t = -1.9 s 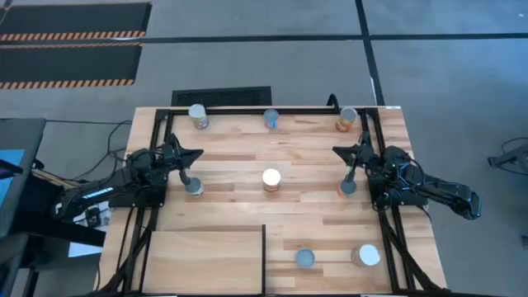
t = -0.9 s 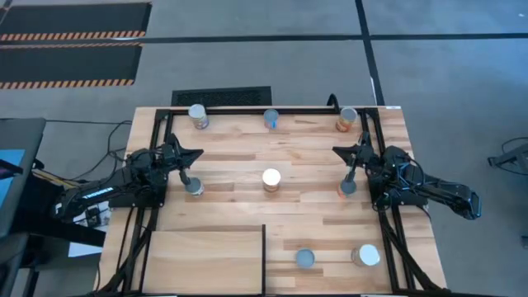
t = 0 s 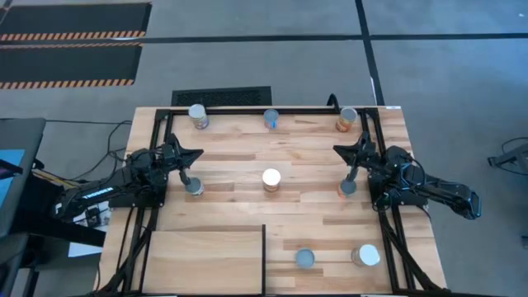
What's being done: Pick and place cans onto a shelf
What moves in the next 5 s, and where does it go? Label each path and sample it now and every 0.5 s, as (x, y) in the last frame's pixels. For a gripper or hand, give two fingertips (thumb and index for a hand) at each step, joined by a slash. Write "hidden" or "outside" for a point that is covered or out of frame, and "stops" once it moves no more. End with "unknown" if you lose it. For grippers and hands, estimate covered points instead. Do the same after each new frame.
can with red and yellow label: (271, 180) (271, 180) (271, 180) (271, 180) hidden hidden hidden hidden (237, 222) (234, 233) (237, 235)
robot's right gripper: (334, 147)/(334, 145) (338, 146)/(339, 145) (322, 149)/(322, 148) (290, 162)/(290, 162) (276, 180)/(276, 177) (269, 188)/(269, 179) (268, 186)/(268, 185) (258, 192)/(258, 191) (244, 231)/(244, 231) (241, 240)/(241, 240) (245, 243)/(245, 243)

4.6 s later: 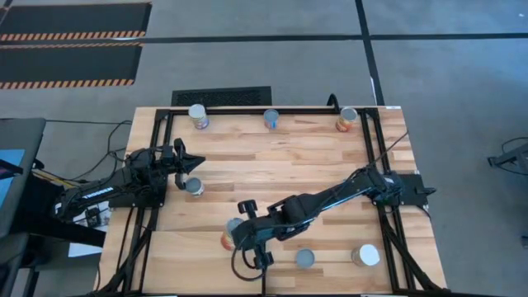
can with red and yellow label: (233, 234) (237, 235) (241, 235) stops
robot's left gripper: (205, 159)/(205, 159) (206, 159)/(206, 159) (205, 158)/(205, 158) (205, 158)/(205, 158) (205, 158)/(205, 158) (205, 158)/(205, 158) (205, 158)/(205, 158) (203, 151)/(203, 151) (205, 149)/(205, 149) (210, 164)/(210, 164) (197, 187)/(198, 188)
robot's right gripper: (240, 240)/(240, 240) (246, 243)/(246, 242) (248, 244)/(248, 243) (247, 247)/(245, 241) (254, 233)/(254, 232) (261, 215)/(261, 215) (278, 192)/(278, 192) (289, 182)/(289, 181) (291, 182)/(291, 181) stops

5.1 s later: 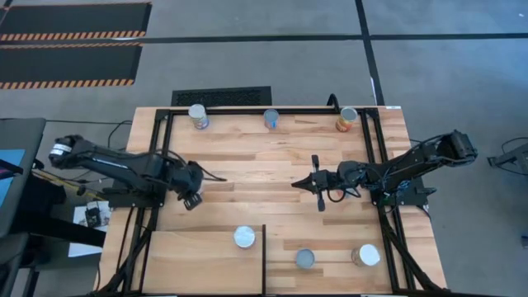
short can with grey lid: (194, 186) hidden hidden hidden (164, 237) stops
robot's left gripper: (194, 188)/(196, 192) (194, 186)/(197, 193) (195, 191)/(196, 193) (193, 208)/(193, 208) (166, 238)/(166, 238) (164, 241)/(164, 241) (167, 246)/(167, 246) (164, 247)/(166, 251) (176, 235)/(178, 239) (205, 176)/(205, 176) (196, 133)/(197, 136)

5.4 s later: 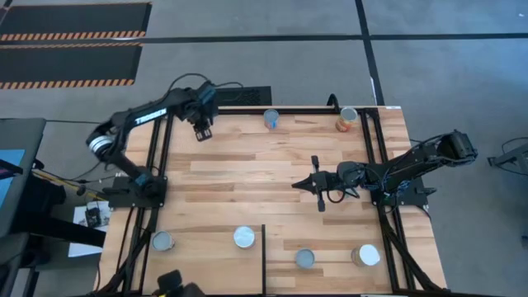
tall can with pale label: hidden hidden hidden (199, 121) (200, 156) (208, 209) (219, 232) (220, 239) stops
robot's left gripper: (201, 118)/(203, 125) (199, 112)/(202, 119) (199, 115)/(200, 118) (196, 120)/(196, 120) (195, 154)/(195, 154) (201, 210)/(201, 210) (216, 241)/(216, 241) (218, 251)/(218, 251) (221, 247)/(221, 247) stops

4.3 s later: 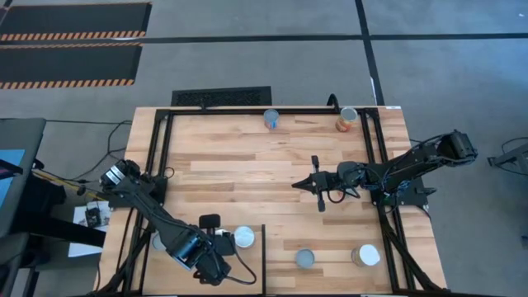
robot's left gripper: (221, 248)/(221, 248) (221, 247)/(221, 251) (221, 242)/(221, 246) (230, 222)/(230, 222) (241, 190)/(241, 190) (237, 173)/(237, 173) stops
robot's right gripper: (292, 186)/(292, 186) (292, 186)/(292, 186) (292, 186)/(292, 186) (292, 186)/(292, 186) (291, 179)/(291, 179) (288, 171)/(288, 170) (286, 151)/(288, 144) (277, 142)/(282, 130) (272, 136)/(275, 124) (272, 126)/(275, 115) (271, 122)/(273, 112)

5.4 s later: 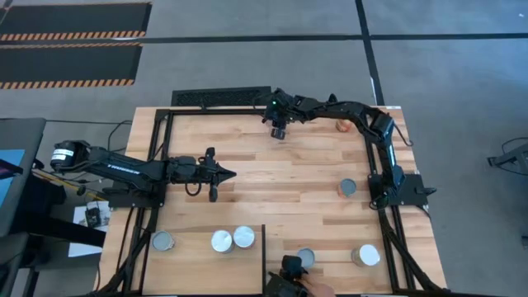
human hand: (300, 292)/(297, 280) (302, 295)/(304, 289) outside outside outside outside outside outside outside outside outside
robot's left gripper: (236, 174)/(236, 174) (236, 174)/(236, 174) (230, 172)/(230, 172) (219, 174)/(219, 174) (219, 174)/(219, 174) (219, 175)/(219, 175) (219, 177)/(219, 177) (228, 179)/(228, 179) (234, 181)/(234, 186) (234, 183)/(234, 185) (216, 190)/(216, 191)
robot's right gripper: (274, 122)/(275, 117) (279, 125)/(279, 124) (254, 171)/(254, 170) (238, 183)/(238, 182) (232, 184)/(231, 179) (233, 177)/(232, 171) (262, 170)/(262, 170) (279, 169)/(279, 168) (282, 177)/(282, 176) stops

